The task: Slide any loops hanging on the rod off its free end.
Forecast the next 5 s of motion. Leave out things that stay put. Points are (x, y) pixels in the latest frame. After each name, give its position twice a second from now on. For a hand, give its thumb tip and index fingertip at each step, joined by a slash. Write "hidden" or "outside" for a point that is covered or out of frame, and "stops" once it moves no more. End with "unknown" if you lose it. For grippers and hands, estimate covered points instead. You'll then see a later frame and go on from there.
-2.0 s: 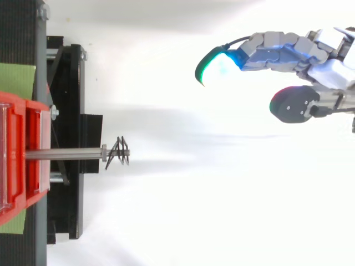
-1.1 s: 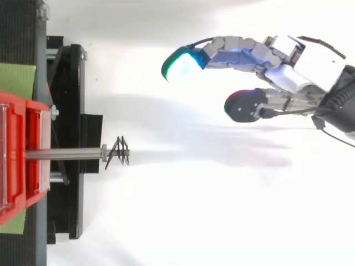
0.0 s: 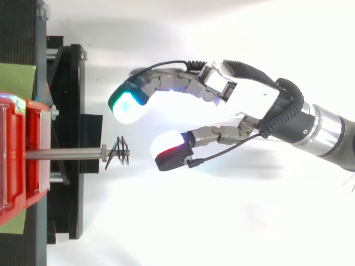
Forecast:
robot hand: (155, 151)/(123, 119) (137, 157)/(105, 121) (135, 168)/(102, 131) (133, 165)/(99, 126) (131, 162)/(96, 122) (130, 166)/(95, 127) (129, 171)/(95, 134) (128, 185)/(90, 148) (127, 197)/(86, 159) (127, 193)/(84, 156) (127, 189)/(82, 152)

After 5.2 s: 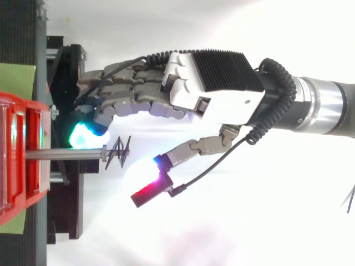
black rectangular loop: (113, 154) (113, 154) (113, 154) (113, 154) (113, 154) (112, 154) (114, 157) (114, 158) (115, 158) (116, 158) (118, 159)
robot hand: (126, 187)/(82, 151) (131, 185)/(86, 149) (133, 177)/(95, 144) (133, 171)/(101, 141) (132, 171)/(103, 141) (131, 170)/(105, 141) (129, 172)/(107, 146) (127, 174)/(104, 152) (127, 173)/(106, 154) (127, 170)/(110, 156) (128, 169)/(114, 159)

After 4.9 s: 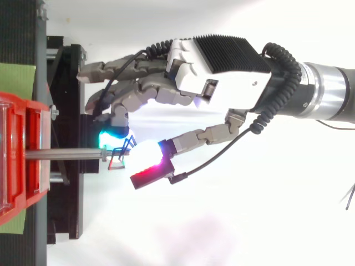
black rectangular loop: (117, 158) (120, 163) (128, 162) (140, 146) (149, 126) (149, 99) (156, 102) (164, 103) (167, 105) (168, 101) (170, 103)
black rectangular loop: (127, 152) (128, 157) (134, 157) (146, 140) (156, 121) (157, 96) (163, 98) (170, 98) (177, 99) (173, 99) hidden
black rectangular loop: (129, 150) (132, 155) (139, 156) (153, 138) (164, 118) (163, 94) (168, 97) (174, 97) (179, 99) hidden hidden
robot hand: (127, 168)/(113, 158) (134, 173)/(119, 162) (143, 169)/(129, 159) (154, 155)/(143, 146) (163, 137)/(154, 130) (162, 111)/(158, 106) (166, 110)/(164, 106) (170, 108)/(170, 105) (174, 116)/(172, 104) (170, 107)/(172, 104) (170, 106)/(171, 105)

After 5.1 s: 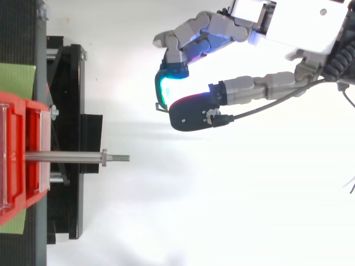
black rectangular loop: (170, 104) (169, 103) (170, 105) (171, 108) (170, 111) (171, 113) (171, 114) (169, 120) (165, 131) stops
robot hand: (170, 106)/(171, 105) (169, 105)/(170, 104) (170, 111)/(172, 106) (171, 117)/(173, 109) (170, 122)/(173, 112) (171, 122)/(174, 112) (172, 123)/(176, 111) (171, 122)/(175, 111) (170, 118)/(175, 112) stops

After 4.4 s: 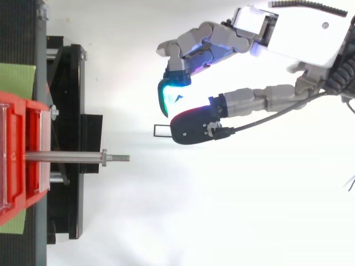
robot hand: (171, 120)/(175, 113) (170, 118)/(174, 113) (170, 116)/(174, 113) (170, 113)/(173, 113) (169, 113)/(173, 113) (169, 112)/(173, 113) (168, 111)/(172, 113) (171, 108)/(174, 107) (170, 103)/(175, 105) (170, 104)/(175, 105) (170, 91)/(177, 95)

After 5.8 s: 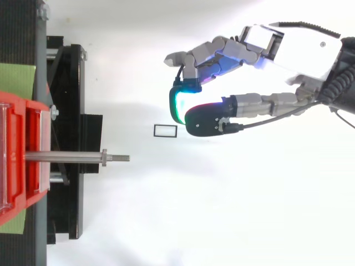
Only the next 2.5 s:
robot's hand: (197, 112) (197, 113) (199, 114) (203, 116) stops

